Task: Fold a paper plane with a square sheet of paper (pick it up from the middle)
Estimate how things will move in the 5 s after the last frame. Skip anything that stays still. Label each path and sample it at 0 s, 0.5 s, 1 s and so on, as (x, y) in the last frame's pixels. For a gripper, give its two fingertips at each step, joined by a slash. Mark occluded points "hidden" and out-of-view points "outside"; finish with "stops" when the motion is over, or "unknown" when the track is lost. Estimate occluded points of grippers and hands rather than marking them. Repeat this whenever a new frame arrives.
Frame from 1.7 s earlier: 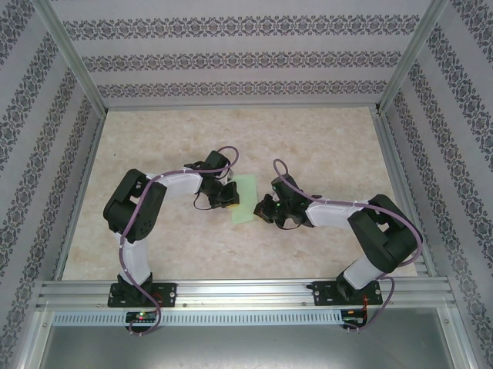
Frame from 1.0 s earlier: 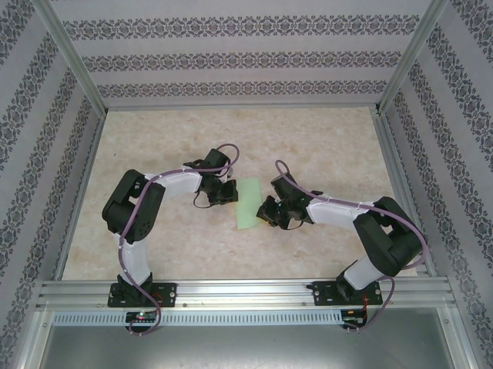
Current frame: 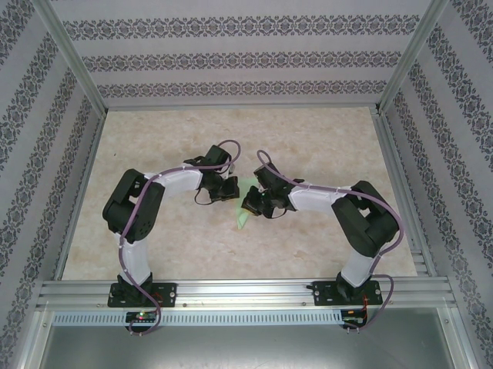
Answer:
robot's left gripper: (236, 197)/(237, 197) (235, 196)/(236, 196) (235, 197)/(236, 197) (235, 197)/(236, 197) (235, 197)/(236, 197) (235, 197)/(236, 197) (226, 187)/(227, 187) (227, 193)/(228, 193) (234, 204)/(234, 204) (237, 208)/(237, 208) (236, 209)/(236, 209)

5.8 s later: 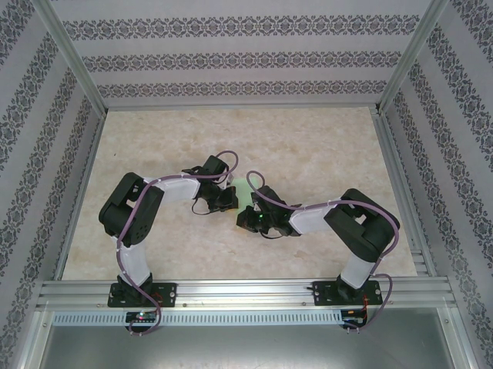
robot's left gripper: (236, 209)/(236, 209) (236, 209)/(236, 209) (236, 209)/(236, 209) (236, 209)/(236, 209) (236, 209)/(236, 208) (236, 209)/(236, 208) (236, 208)/(236, 208) (236, 208)/(236, 208) (236, 208)/(236, 208) (235, 206)/(237, 206) (244, 216)/(244, 216)
robot's right gripper: (237, 224)/(238, 224) (236, 225)/(237, 225) (243, 211)/(244, 212) (245, 211)/(246, 211) (246, 203)/(247, 203) (256, 205)/(256, 205) (252, 197)/(253, 197) (258, 199)/(259, 199) (250, 201)/(251, 201) (249, 206)/(249, 206) (249, 206)/(249, 206)

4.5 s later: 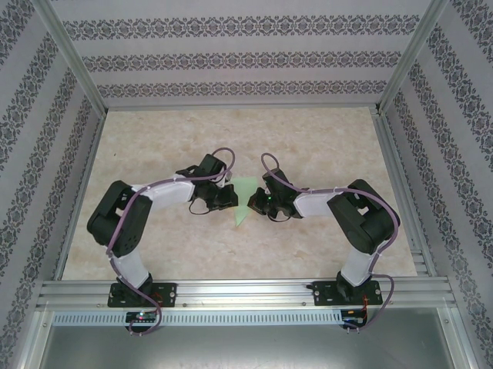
robot's left gripper: (235, 206)/(237, 206) (244, 216)/(244, 216) (240, 220)/(240, 220) (237, 221)/(238, 221) (237, 221)/(238, 221) (237, 221)/(237, 221) (237, 222)/(237, 221) (237, 222)/(237, 221) (235, 224)/(236, 224) (233, 228)/(234, 228) (234, 221)/(234, 221)
robot's right gripper: (249, 206)/(249, 206) (249, 206)/(249, 206) (249, 206)/(249, 206) (249, 205)/(249, 205) (239, 209)/(239, 209) (241, 211)/(241, 211) (255, 198)/(255, 199) (240, 208)/(240, 208) stops

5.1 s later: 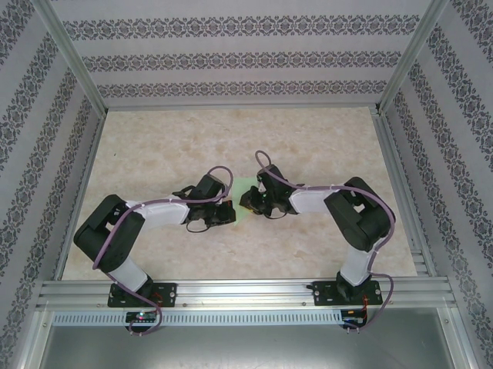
light green sheet of paper: (245, 197) (245, 197) (245, 197) (244, 194) (249, 188) (258, 195) (261, 198) (262, 198) (264, 199) stops
robot's left gripper: (234, 220)/(234, 220) (235, 210)/(236, 210) (232, 211)/(233, 211) (232, 212)/(232, 212) (223, 202)/(230, 201) (231, 191)/(242, 193) (242, 198)/(251, 205) (246, 204)/(252, 211) (247, 206)/(252, 212) (252, 206)/(253, 208) (254, 208)/(255, 209)
robot's right gripper: (240, 205)/(244, 207) (255, 190)/(263, 195) (252, 198)/(260, 203) (245, 195)/(249, 198) (251, 190)/(252, 191) (258, 188)/(259, 189) (260, 192)/(260, 193) (261, 194)/(262, 195) (260, 195)/(262, 197) (266, 184)/(274, 194) (264, 198)/(272, 204)

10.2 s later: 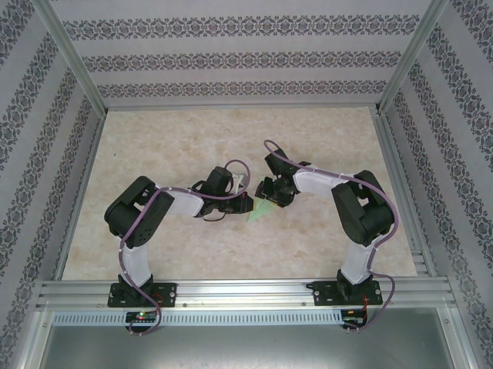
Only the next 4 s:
robot's right gripper: (260, 199)/(272, 205) (260, 200)/(272, 205) (260, 197)/(271, 202) (263, 193)/(265, 194) (257, 203)/(258, 203) (265, 193)/(266, 194) (265, 186)/(266, 187) (257, 202)/(257, 202) (269, 188)/(269, 188)

